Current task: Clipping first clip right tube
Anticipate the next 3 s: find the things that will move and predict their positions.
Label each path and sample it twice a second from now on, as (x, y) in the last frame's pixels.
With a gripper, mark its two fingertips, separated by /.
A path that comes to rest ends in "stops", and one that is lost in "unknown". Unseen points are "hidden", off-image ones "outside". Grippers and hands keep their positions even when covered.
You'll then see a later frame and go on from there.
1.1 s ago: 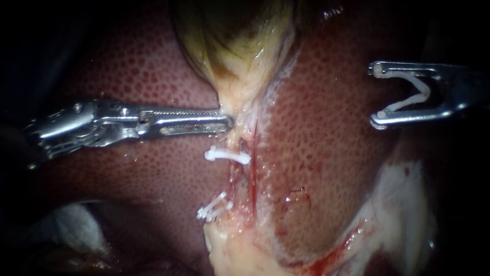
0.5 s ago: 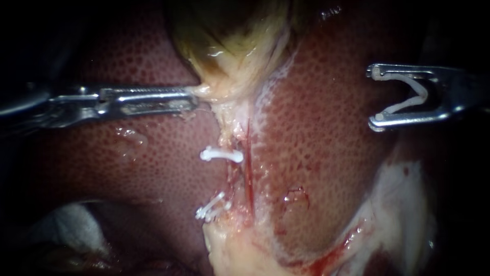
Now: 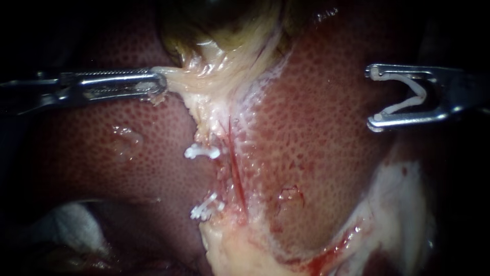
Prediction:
white surgical clip: (399, 95) (370, 117) (309, 160) (259, 196) (250, 200) (243, 203) (241, 202)
right gripper: (367, 71)/(368, 123) (339, 94)/(341, 145) (284, 140)/(284, 184) (239, 179)/(236, 216) (231, 187)/(228, 220) (224, 196)/(222, 218) (222, 202)/(220, 209)

